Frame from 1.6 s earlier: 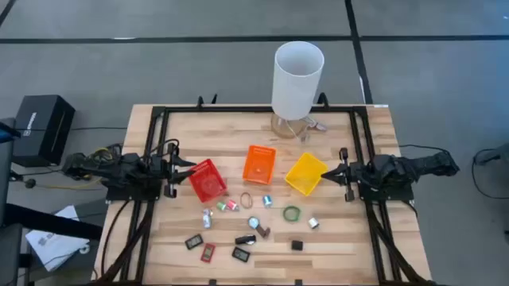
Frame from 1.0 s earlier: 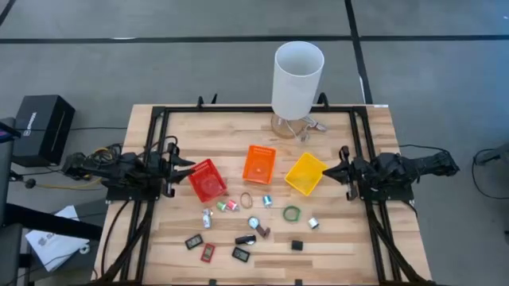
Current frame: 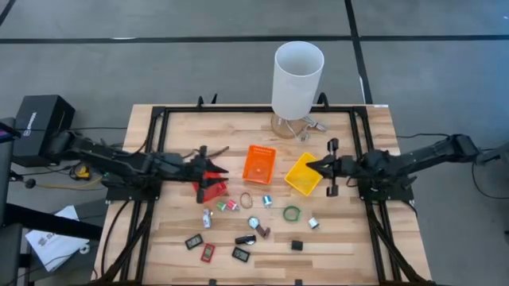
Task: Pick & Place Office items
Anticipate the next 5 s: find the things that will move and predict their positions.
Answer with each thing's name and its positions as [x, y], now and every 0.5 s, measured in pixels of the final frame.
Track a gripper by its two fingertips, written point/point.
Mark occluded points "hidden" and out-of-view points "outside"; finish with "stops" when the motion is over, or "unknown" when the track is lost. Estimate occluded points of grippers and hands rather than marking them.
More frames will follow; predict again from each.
robot's left gripper: [229, 173]/[229, 179] [232, 188]/[232, 195] [222, 210]/[221, 220] [192, 233]/[194, 241] [190, 233]/[192, 245] [194, 236]/[196, 246] [195, 236]/[197, 247] [195, 236]/[196, 243] [198, 231]/[199, 237] [207, 214]/[208, 221] [215, 173]/[216, 180]
robot's right gripper: [305, 165]/[305, 165] [286, 167]/[287, 161] [274, 169]/[275, 161] [272, 168]/[273, 160] stops

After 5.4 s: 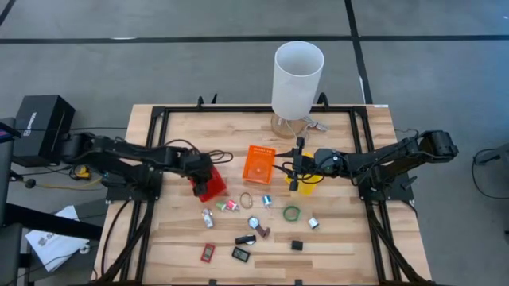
pink thread spool: [232, 205] [232, 205] [232, 205] [232, 205] [232, 205] [232, 205] [232, 205] hidden hidden hidden [245, 188]
robot's left gripper: [205, 173]/[207, 179] [202, 173]/[204, 183] [205, 169]/[208, 178] [212, 168]/[213, 177] [217, 180]/[217, 189] [227, 193]/[225, 202] [238, 200]/[234, 209] [236, 205]/[233, 214] [234, 204]/[231, 211] [236, 204]/[234, 211] [248, 184]/[246, 191]

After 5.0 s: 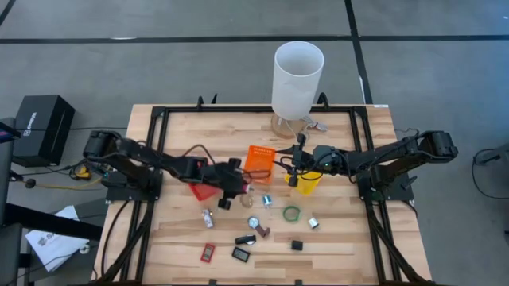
pink thread spool: [245, 188] [260, 167] [259, 168] [261, 170] stops
robot's left gripper: [248, 184]/[246, 191] [262, 165]/[262, 172] [261, 166]/[261, 172] [261, 162]/[261, 172] [258, 157]/[259, 167] [246, 170]/[246, 179] stops
robot's right gripper: [273, 161]/[275, 153] [275, 164]/[276, 156] [275, 163]/[277, 155] [275, 163]/[277, 155] [273, 163]/[274, 154] [272, 176]/[273, 167] [274, 197]/[273, 189] [282, 215]/[282, 205] [288, 224]/[289, 215] stops

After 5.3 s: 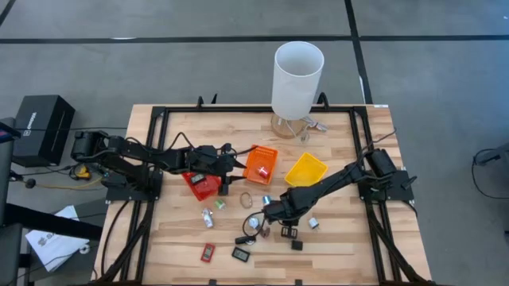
robot's left gripper: [247, 169]/[246, 177] [247, 169]/[246, 177] [247, 169]/[246, 177] [247, 169]/[246, 177] [247, 169]/[246, 177] [247, 168]/[247, 177] [247, 168]/[247, 177] [247, 169]/[247, 177] [247, 176]/[247, 185] [249, 183]/[247, 192] [244, 211]/[242, 221]
robot's right gripper: [289, 219]/[289, 216] [293, 213]/[293, 213] [300, 198]/[300, 198] [305, 177]/[305, 177] [308, 176]/[308, 175] [308, 182]/[309, 179] [308, 183]/[310, 177] [296, 171]/[298, 165] [286, 171]/[286, 164] [279, 167]/[279, 161] [278, 167]/[279, 160]

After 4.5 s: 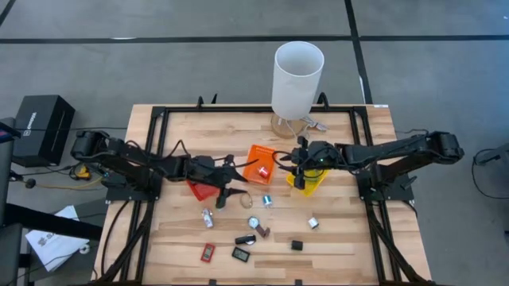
red digital timer: [208, 253] [208, 253] [208, 253] hidden [208, 253] [208, 253] [208, 253] [209, 244] [213, 223] [214, 196] hidden
robot's left gripper: [249, 183]/[247, 192] [244, 211]/[242, 221] [232, 226]/[232, 235] [209, 255]/[214, 263] [204, 257]/[214, 264] [201, 250]/[212, 257] [202, 249]/[213, 256] [200, 249]/[207, 253] [207, 242]/[213, 245] [213, 196]/[219, 201] [196, 179]/[202, 183]
robot's right gripper: [279, 167]/[279, 161] [278, 167]/[279, 160] [278, 169]/[279, 162] [278, 168]/[279, 161] [274, 151]/[275, 144] [273, 147]/[274, 140] [273, 149]/[274, 142] stops

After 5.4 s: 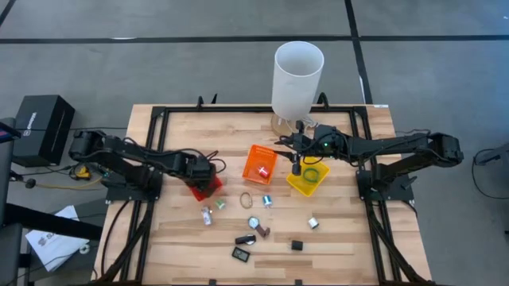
green thread spool: [220, 204] [220, 204] [220, 204] hidden hidden hidden hidden hidden hidden [259, 164] [259, 158]
robot's left gripper: [198, 182]/[204, 186] [196, 182]/[204, 188] [203, 179]/[210, 186] [225, 183]/[225, 193] [232, 204]/[228, 216] [228, 205]/[222, 216] [224, 200]/[219, 211] [224, 203]/[221, 209] [249, 181]/[248, 188] [261, 164]/[260, 171] [261, 155]/[261, 162]

